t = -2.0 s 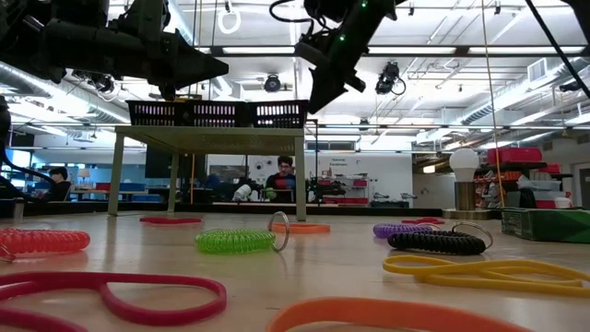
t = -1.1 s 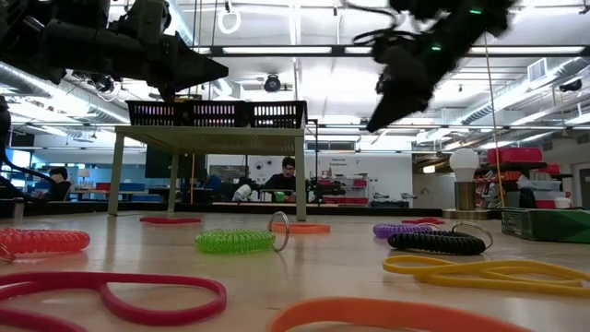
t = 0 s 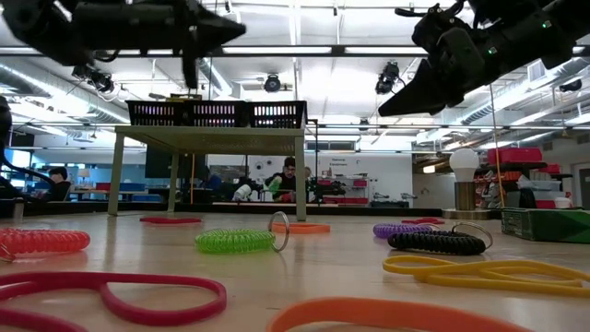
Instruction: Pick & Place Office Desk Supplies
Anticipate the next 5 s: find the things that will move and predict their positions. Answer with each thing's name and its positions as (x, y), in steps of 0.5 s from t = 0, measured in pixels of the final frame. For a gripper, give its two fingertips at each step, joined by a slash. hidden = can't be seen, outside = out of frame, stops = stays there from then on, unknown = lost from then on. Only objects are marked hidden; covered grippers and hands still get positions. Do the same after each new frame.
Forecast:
purple coil keychain: (403, 231) (403, 231) (403, 231) (403, 231) (403, 231) (403, 231) (403, 231) (401, 231) (398, 231) (392, 230) (387, 230)
orange-red coil keychain: (41, 242) (41, 242) (41, 242) (17, 242) (2, 242) stops
robot's left gripper: (246, 25)/(246, 24) (280, 78)/(281, 76) (238, 206)/(238, 199) (69, 240)/(22, 245) (110, 252)/(104, 252) (196, 229)/(195, 229) (219, 226)/(219, 225) (247, 215)/(249, 212) (283, 208)/(297, 178) (306, 210)/(321, 184) (303, 215)/(317, 191)
robot's right gripper: (378, 112)/(378, 112) (378, 112)/(378, 112) (379, 113)/(379, 113) (391, 123)/(391, 123) (422, 185)/(416, 190) (437, 188)/(428, 194) (431, 242)/(421, 244) (404, 230)/(403, 230) (392, 204)/(390, 204) (438, 224)/(433, 225) (437, 240)/(434, 239)

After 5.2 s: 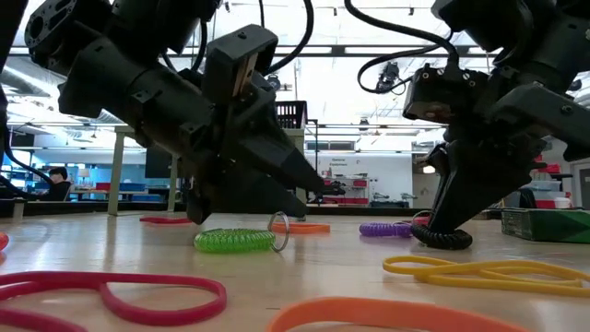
black coil keychain: (442, 237) (382, 177) (347, 138) (297, 105) (244, 66) (225, 84) hidden hidden hidden hidden hidden
robot's left gripper: (305, 210)/(321, 186) (318, 185)/(342, 146) (336, 148)/(342, 135) (282, 114)/(284, 111) (233, 51)/(234, 50) (218, 88)/(219, 88) (217, 112)/(220, 111) (212, 96)/(219, 93) (241, 40)/(241, 40) (251, 49)/(251, 48) (257, 67)/(257, 66)
robot's right gripper: (434, 237)/(433, 237) (369, 159)/(369, 160) (347, 130)/(348, 131) (343, 124)/(348, 134) (347, 131)/(348, 132) (348, 131)/(348, 132) (348, 132)/(348, 132) (348, 132)/(348, 133) (346, 129)/(347, 130) (375, 172)/(375, 172) outside

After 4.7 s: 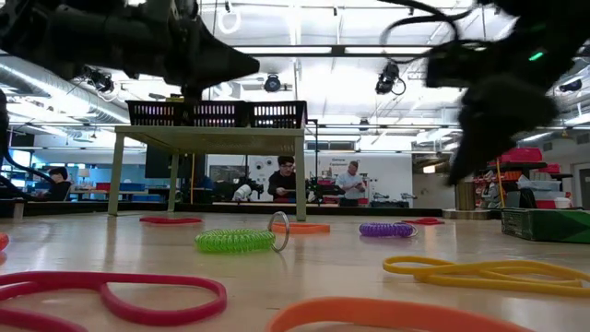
Crayola crayon box: (552, 225) (550, 225) (512, 226) (493, 226) (493, 226) (464, 219) (453, 188) (492, 176) (506, 160) (473, 158) (445, 143)
purple coil keychain: (387, 230) (387, 230) (387, 230) (387, 230) (387, 230) (382, 230) (358, 231) stops
robot's right gripper: (447, 188)/(447, 187) outside (561, 187)/(560, 188) outside/(541, 196) (559, 242)/(510, 208) (522, 205)/(520, 204) (498, 149)/(496, 148) (548, 117)/(543, 120) (512, 79)/(509, 84) (478, 85)/(476, 90) (447, 71)/(446, 76)

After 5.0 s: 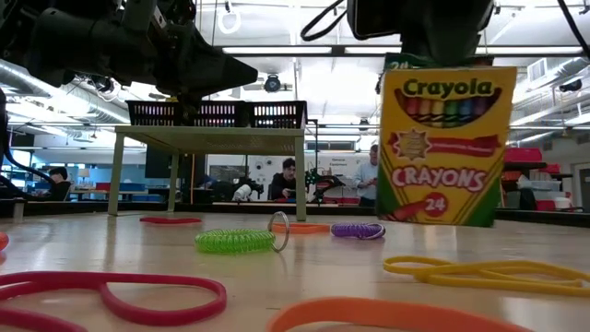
Crayola crayon box: (445, 143) (439, 156) (434, 169) (430, 178) stops
robot's left gripper: (256, 75)/(256, 74) (256, 75)/(256, 74) (256, 75)/(256, 74) (256, 75)/(256, 74) (256, 77)/(256, 76) (256, 76)/(256, 75) (256, 79)/(256, 78) (256, 78)/(256, 78) (256, 78)/(256, 78) (256, 78)/(256, 78) (247, 86)/(247, 85)
robot's right gripper: (447, 71)/(446, 76) (435, 109)/(434, 113) (431, 119)/(429, 128) (433, 112)/(425, 141) (432, 108)/(422, 147) (420, 95)/(413, 131) (422, 80)/(418, 91) (480, 96)/(479, 98) (532, 66)/(508, 103) (486, 108)/(464, 147) (450, 124)/(445, 143)

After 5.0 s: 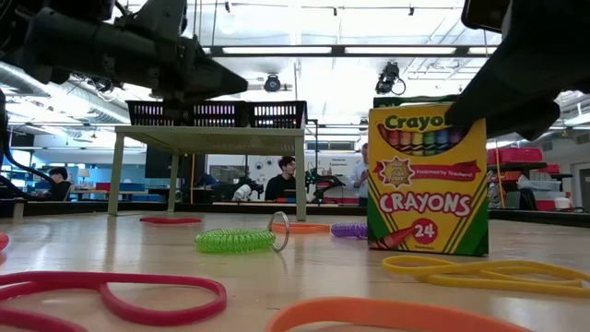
Crayola crayon box: (428, 178) (377, 87) (256, 107) (222, 148) (196, 162) (192, 168) (200, 179) stops
robot's left gripper: (247, 86)/(247, 85) (218, 97)/(218, 97) (211, 83)/(211, 83) (204, 85)/(205, 84) (205, 84)/(205, 84) (205, 86)/(205, 85) (206, 84)/(206, 84) (206, 84)/(206, 84) (207, 84)/(208, 83) (224, 48)/(224, 48) (241, 56)/(242, 53)
robot's right gripper: (450, 124)/(445, 143) (398, 36)/(396, 57) (273, 76)/(276, 86) (226, 129)/(228, 133) (221, 145)/(223, 148) (216, 152)/(218, 154) (217, 153)/(221, 157) (222, 122)/(229, 130) (319, 128)/(317, 130) (376, 129)/(376, 129) (392, 130)/(392, 130)

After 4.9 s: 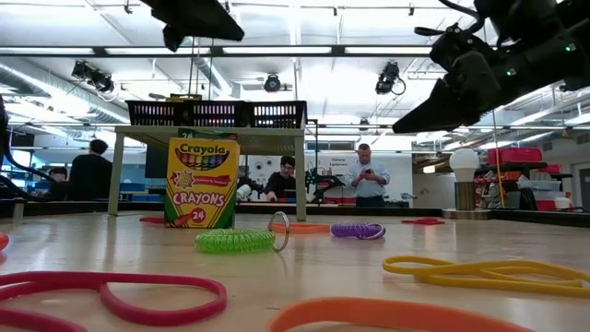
Crayola crayon box: (202, 182) (202, 181) (201, 181) (199, 163) (190, 72) (183, 18) (176, 47) (167, 74) (164, 93) (170, 100) (174, 103)
robot's left gripper: (244, 40)/(245, 38) (218, 108)/(220, 101) (218, 146)/(218, 138) (213, 169)/(210, 168) (204, 66)/(198, 59) (192, 12)/(189, 7) (183, 42)/(181, 40) (171, 79)/(168, 78) (172, 91)/(169, 90) (179, 95)/(176, 94) (181, 102)/(178, 102)

